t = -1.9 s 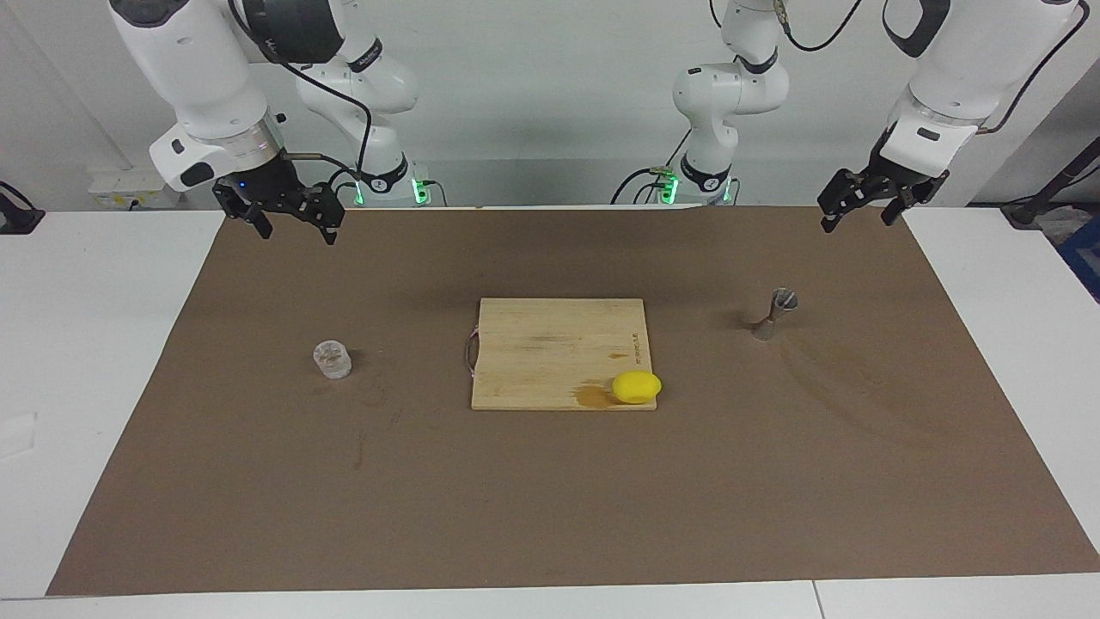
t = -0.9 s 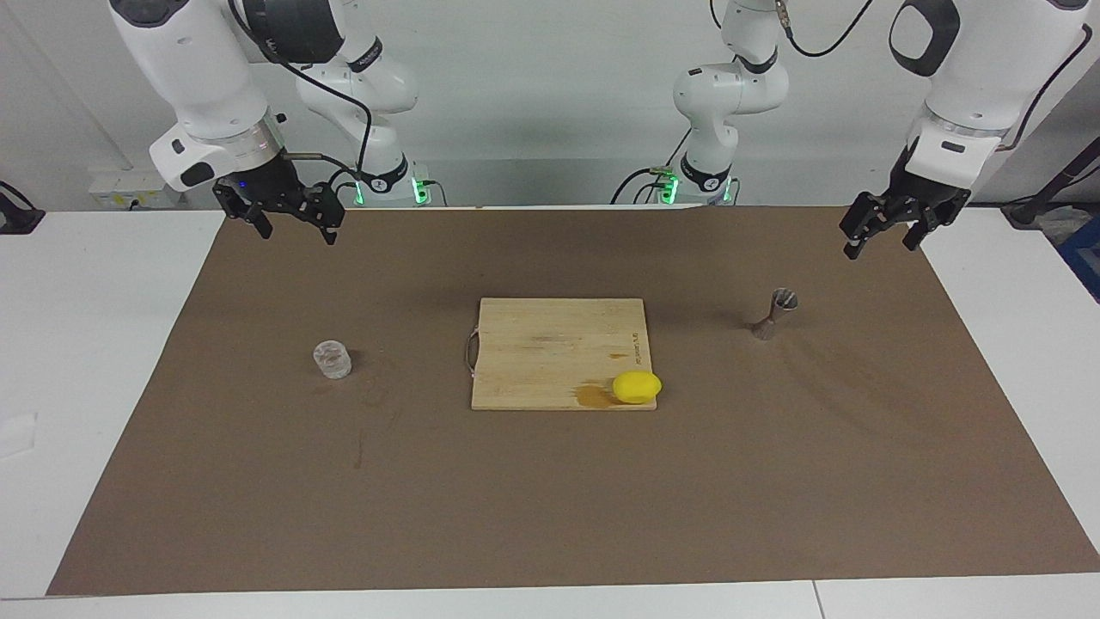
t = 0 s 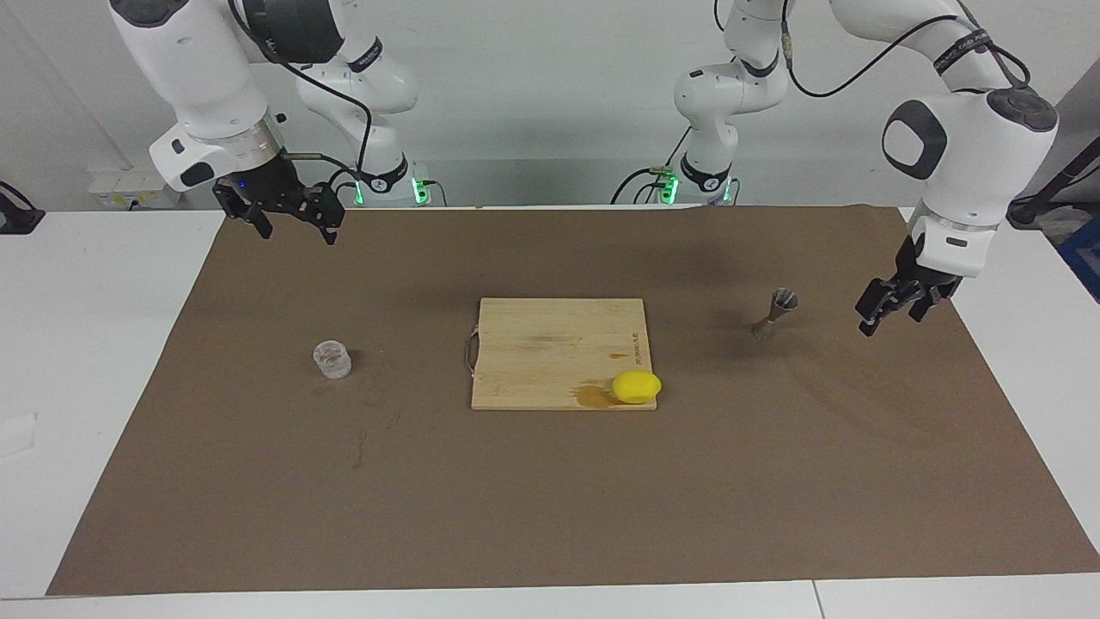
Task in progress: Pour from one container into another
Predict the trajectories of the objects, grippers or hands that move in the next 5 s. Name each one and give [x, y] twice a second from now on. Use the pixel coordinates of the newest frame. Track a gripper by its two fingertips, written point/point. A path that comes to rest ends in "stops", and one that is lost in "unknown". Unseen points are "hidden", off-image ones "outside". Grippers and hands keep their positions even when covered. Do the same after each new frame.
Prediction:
robot's left gripper: [870, 331]/[915, 318] [884, 323]/[915, 305] [889, 321]/[915, 303] [894, 327]/[910, 308] [888, 329]/[900, 310] [855, 336]/[870, 316] [815, 316]/[834, 298] [794, 310]/[812, 294] [820, 283]/[819, 269] [846, 288]/[830, 270] [850, 298]/[830, 278]

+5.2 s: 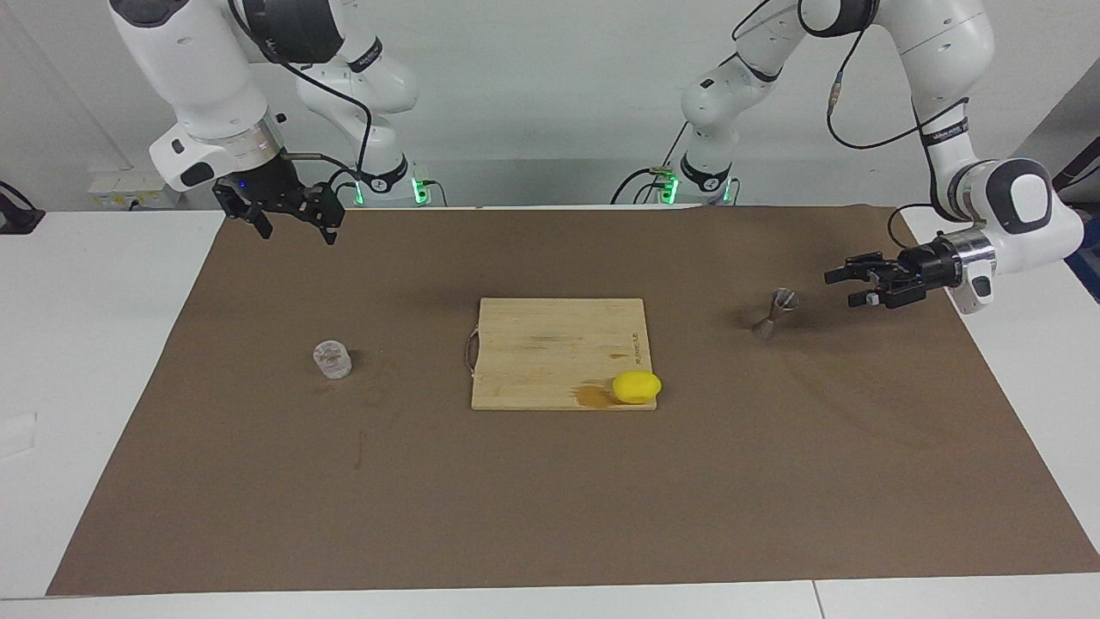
robot's left gripper: [851, 300]/[829, 279] [846, 313]/[821, 288] [838, 312]/[813, 286] [831, 316]/[802, 289] [821, 319]/[791, 291] [810, 323]/[782, 294] [793, 328]/[767, 298] stops

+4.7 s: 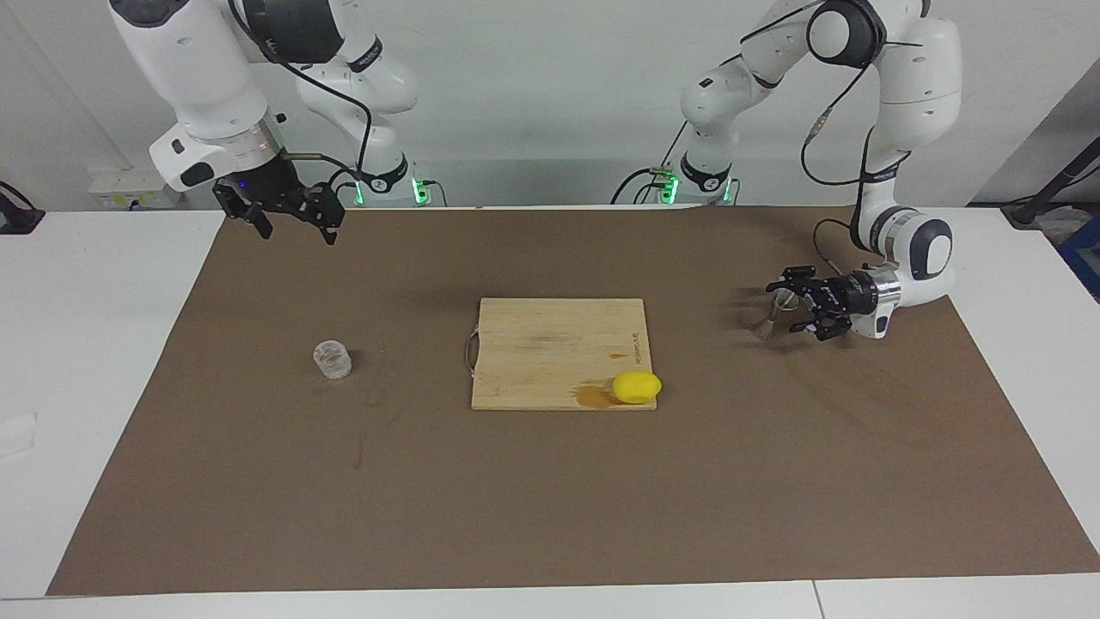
metal jigger: [775, 313] [775, 313] [777, 315] [780, 315] [774, 313] [754, 305] [708, 302] [660, 309] [615, 311] [566, 313] [546, 316]
robot's left gripper: [793, 328]/[770, 291] [786, 324]/[769, 296] [778, 318]/[769, 303] [779, 317]/[772, 305] [771, 312]/[765, 304] [744, 299]/[740, 291] [698, 294]/[694, 286] [638, 303]/[636, 294] [584, 308]/[581, 299] [546, 314]/[543, 305] [527, 320]/[523, 311]

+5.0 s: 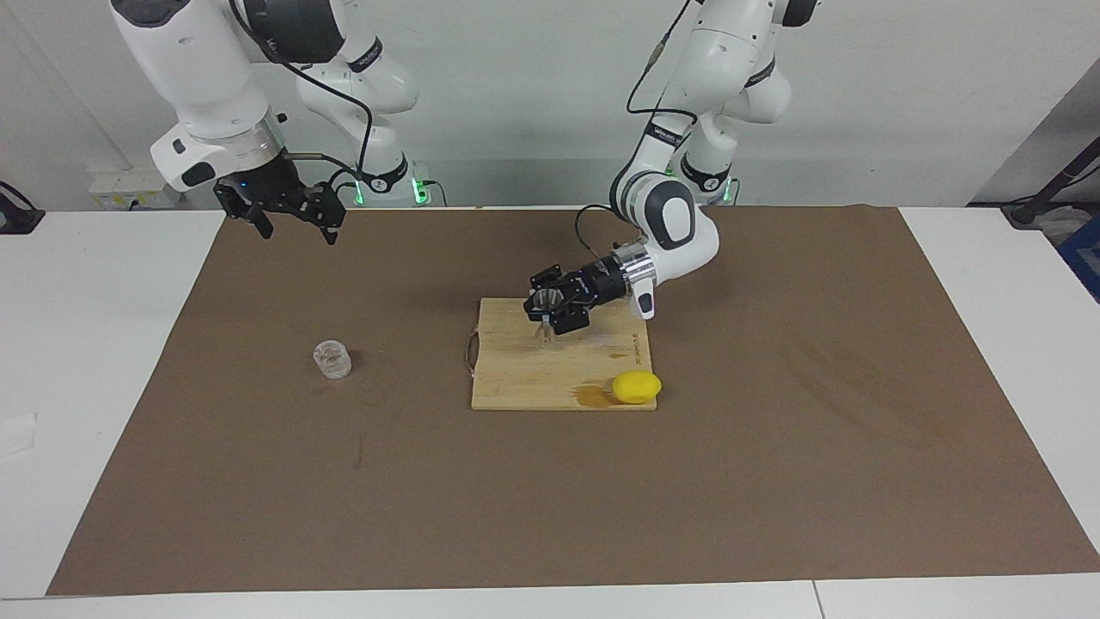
small clear glass: [332, 359] [332, 359] [332, 359] [332, 359] [332, 359] [332, 359] [332, 359] [333, 359] [355, 353] [397, 341] [429, 333]
robot's left gripper: [526, 320]/[522, 312] [519, 329]/[515, 321] [516, 333]/[512, 325] [515, 334]/[511, 326] [519, 338]/[510, 322] [530, 345]/[512, 312] [530, 347]/[513, 314] [530, 346]/[513, 313] [533, 341]/[516, 309] [541, 336]/[523, 304] [567, 327]/[549, 295]
robot's right gripper: [271, 234]/[331, 239] [290, 232]/[338, 250] [308, 261]/[312, 299] [302, 298]/[289, 342] [315, 330]/[301, 372] [329, 341]/[316, 381] [339, 346]/[329, 377] [340, 351]/[333, 373] [377, 338]/[371, 362] [414, 326]/[413, 349] [432, 325]/[434, 346]

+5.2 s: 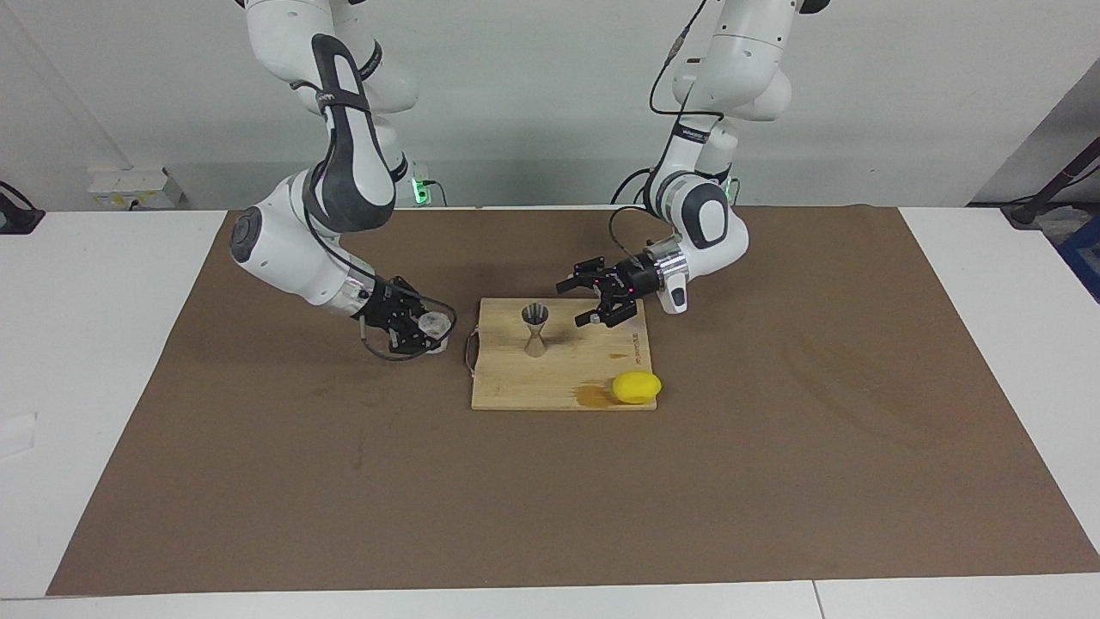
small clear glass: [433, 332] [476, 319] [491, 316] [502, 313] [508, 313] [507, 315] [507, 315] [507, 313] [507, 313] [474, 328] [397, 349]
robot's left gripper: [590, 318]/[571, 288] [649, 288]/[636, 263] [722, 255]/[721, 235] [762, 246]/[781, 236] [809, 252]/[845, 249] [809, 270]/[855, 270] [819, 274]/[867, 274] [814, 278]/[859, 272] [813, 277]/[860, 272] [828, 279]/[875, 274] [828, 290]/[875, 284]
robot's right gripper: [438, 323]/[440, 345] [471, 313]/[475, 335] [490, 309]/[495, 330] [500, 304]/[507, 325] [505, 302]/[514, 322] [502, 303]/[511, 323] [503, 302]/[511, 322] [506, 301]/[513, 322] [501, 306]/[506, 329] [448, 329]/[450, 353] [396, 341]/[395, 364]

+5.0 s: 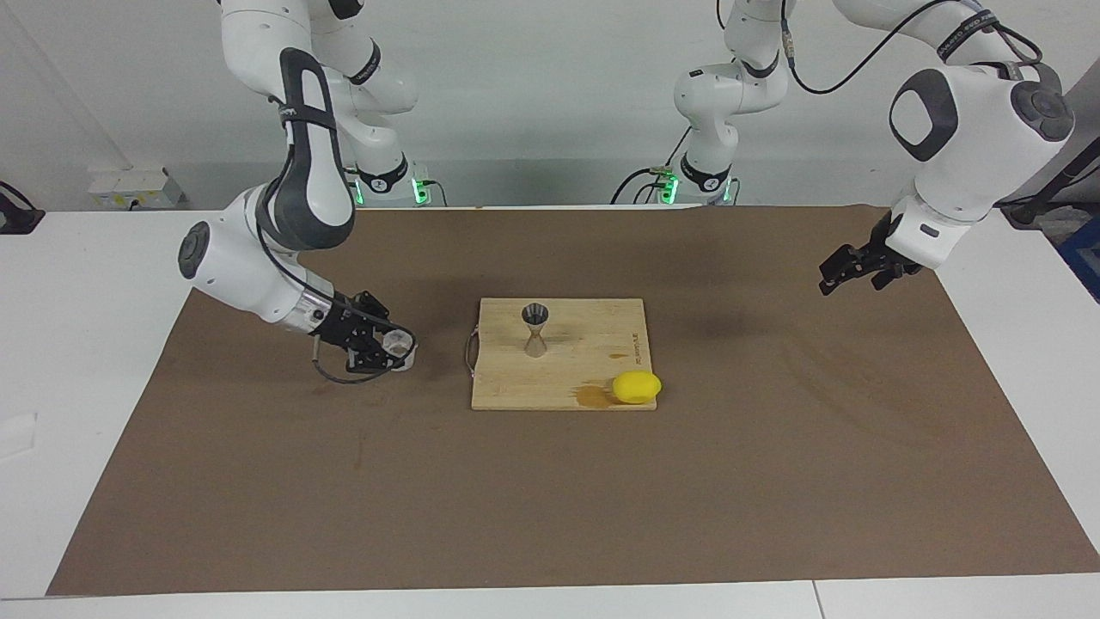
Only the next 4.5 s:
small clear glass: [399, 349] [375, 353] [338, 363] stops
robot's left gripper: [828, 290]/[876, 285] [813, 286]/[862, 283] [795, 257]/[850, 257] [796, 259]/[847, 253] [797, 260]/[848, 253] stops
robot's right gripper: [399, 341]/[398, 364] [353, 348]/[352, 370] [342, 354]/[339, 379] [314, 343]/[306, 384] [289, 327]/[298, 362] [288, 321]/[322, 340] [312, 296]/[361, 305] [311, 261]/[368, 267] [291, 235]/[351, 243] [284, 227]/[345, 231]

